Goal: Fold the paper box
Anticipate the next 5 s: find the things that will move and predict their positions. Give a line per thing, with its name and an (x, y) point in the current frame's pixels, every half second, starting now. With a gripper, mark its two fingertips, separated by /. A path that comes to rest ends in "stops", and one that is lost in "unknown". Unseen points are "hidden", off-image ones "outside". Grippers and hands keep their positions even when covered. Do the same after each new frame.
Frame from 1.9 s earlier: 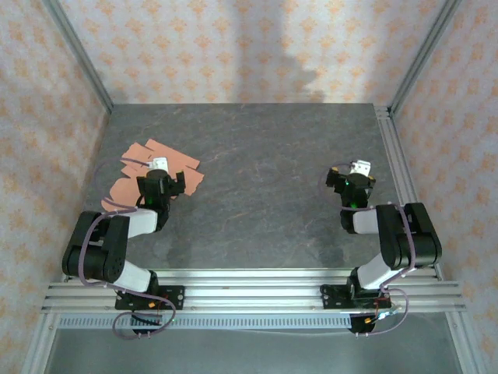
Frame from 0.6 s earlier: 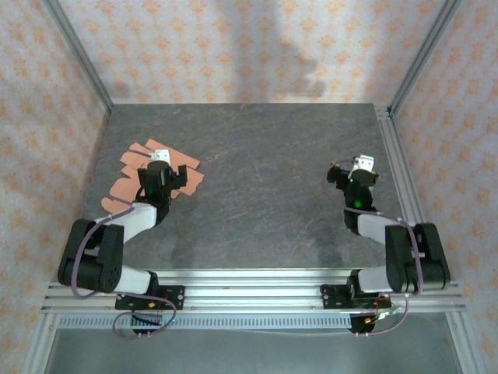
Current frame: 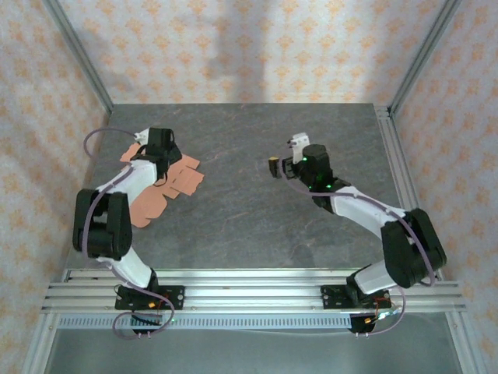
salmon-pink paper box blank: (153, 182) (170, 180) (186, 178) (209, 182) (212, 181) (215, 182) (217, 184) (219, 185) (222, 184) (233, 181) (236, 180)
robot's left gripper: (146, 163)/(169, 151) (161, 176)/(179, 167) (200, 174)/(219, 170) (205, 164)/(223, 159) (203, 179)/(207, 177) (206, 183)/(207, 182) (209, 183)/(210, 183) (210, 183)/(212, 183) (214, 183)/(223, 180) (197, 186)/(213, 177) (193, 183)/(210, 174)
robot's right gripper: (275, 158)/(300, 150) (266, 159)/(291, 151) (276, 149)/(302, 150) (273, 146)/(297, 150) (262, 148)/(285, 152) (245, 148)/(263, 150) (238, 155)/(249, 157) (242, 161)/(242, 161) (251, 162)/(251, 162) (257, 162)/(257, 162) (254, 158)/(255, 158)

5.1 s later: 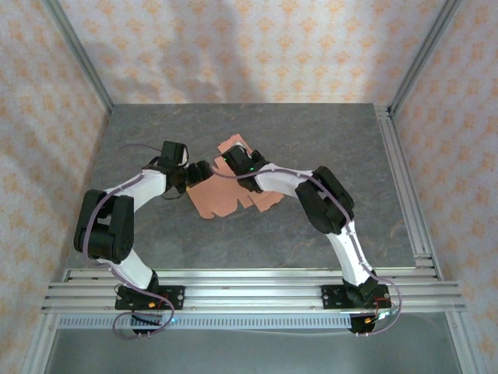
salmon-pink paper box blank: (236, 180) (243, 178) (239, 184) (241, 182) (241, 182) (241, 185) (239, 191) (236, 195) (236, 196) (235, 195) (236, 191)
robot's left gripper: (193, 182)/(210, 173) (197, 181)/(212, 170) (197, 178)/(212, 167) (200, 176)/(215, 166) (202, 175)/(218, 165) (208, 168)/(225, 159) (220, 139)/(239, 131) (226, 141)/(244, 136) (238, 149)/(252, 147) (243, 153)/(256, 151) (245, 153)/(257, 149)
robot's right gripper: (256, 159)/(256, 159) (269, 158)/(269, 158) (263, 163)/(263, 163) (270, 161)/(270, 161) (267, 163)/(267, 163) (268, 171)/(268, 171) (262, 165)/(262, 165) (258, 167)/(258, 167) (257, 168)/(257, 168) (257, 165)/(257, 165) (260, 163)/(260, 163)

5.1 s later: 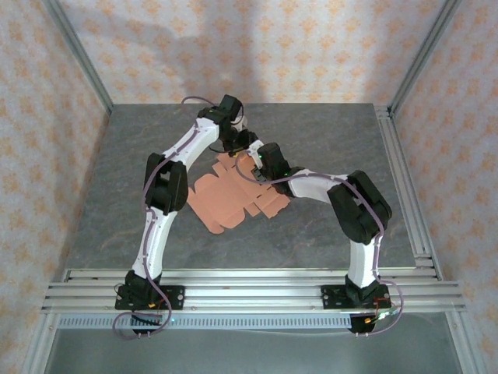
robot's left gripper: (245, 153)/(257, 149) (247, 154)/(255, 150) (251, 154)/(254, 153) (254, 154)/(257, 152) (253, 155)/(258, 152) (242, 158)/(255, 151) (213, 155)/(236, 144) (193, 168)/(216, 156) (190, 170)/(213, 159) (194, 161)/(217, 153) (204, 159)/(225, 155)
robot's right gripper: (260, 163)/(260, 163) (260, 164)/(260, 164) (261, 164)/(261, 164) (262, 164)/(262, 164) (262, 164)/(262, 164) (261, 166)/(261, 166) (258, 164)/(268, 158) (262, 172)/(273, 166) (262, 174)/(266, 172) (265, 175)/(265, 175) (264, 171)/(264, 171)

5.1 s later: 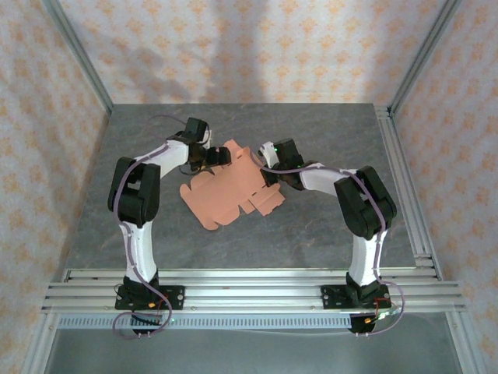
robot's left gripper: (206, 164)/(227, 160) (221, 162)/(240, 160) (226, 167)/(241, 166) (229, 172)/(242, 170) (228, 171)/(241, 168) (229, 173)/(244, 169) (220, 164)/(243, 161) (213, 177)/(237, 174) stops
robot's right gripper: (263, 171)/(263, 171) (263, 171)/(263, 171) (264, 171)/(264, 171) (266, 173)/(266, 173) (266, 172)/(266, 172) (268, 172)/(268, 172) (270, 173)/(270, 173) (268, 174)/(276, 171) (267, 175)/(272, 174) stops

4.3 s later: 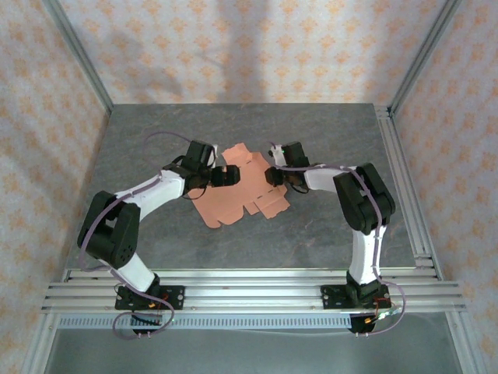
salmon-pink paper box blank: (236, 186) (235, 186) (235, 186) (236, 186) (241, 186) (244, 182) (248, 182) (248, 184) (247, 186) stops
robot's left gripper: (213, 178)/(236, 176) (214, 180)/(238, 177) (214, 180)/(238, 177) (211, 179)/(235, 175) (197, 171)/(222, 166) (179, 162)/(202, 153) (182, 148)/(203, 136) (194, 136)/(212, 128) (214, 135)/(224, 132) (222, 155)/(231, 152) (221, 162)/(230, 159)
robot's right gripper: (267, 175)/(271, 174) (268, 175)/(270, 175) (268, 177)/(270, 176) (269, 176)/(270, 176) (269, 167)/(270, 166) (270, 159)/(271, 158) (269, 158)/(270, 158) (267, 161)/(267, 161) (264, 164)/(264, 163) stops

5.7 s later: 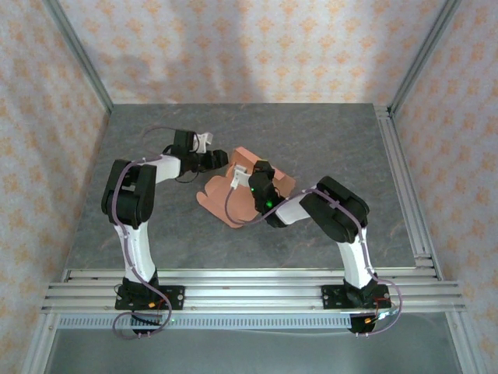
salmon-pink paper box blank: (245, 188) (246, 188) (247, 187) (247, 186) (247, 186) (246, 187) (246, 186) (250, 182) (250, 186) (256, 194) (255, 196)
robot's left gripper: (218, 163)/(228, 160) (212, 160)/(223, 157) (211, 161)/(223, 159) (212, 164)/(224, 163) (222, 166)/(233, 166) (227, 166)/(236, 167) (229, 167)/(232, 167) (230, 168)/(232, 168) (231, 169)/(233, 170) (238, 175)/(239, 176) (241, 176)/(242, 177)
robot's right gripper: (261, 161)/(261, 160) (261, 161)/(261, 160) (261, 161)/(261, 160) (259, 159)/(259, 159) (258, 161)/(258, 160) (257, 162)/(257, 162) (256, 162)/(256, 161) (243, 177)/(255, 158) (252, 156)/(272, 146) (269, 141)/(282, 143) (255, 164)/(265, 162)

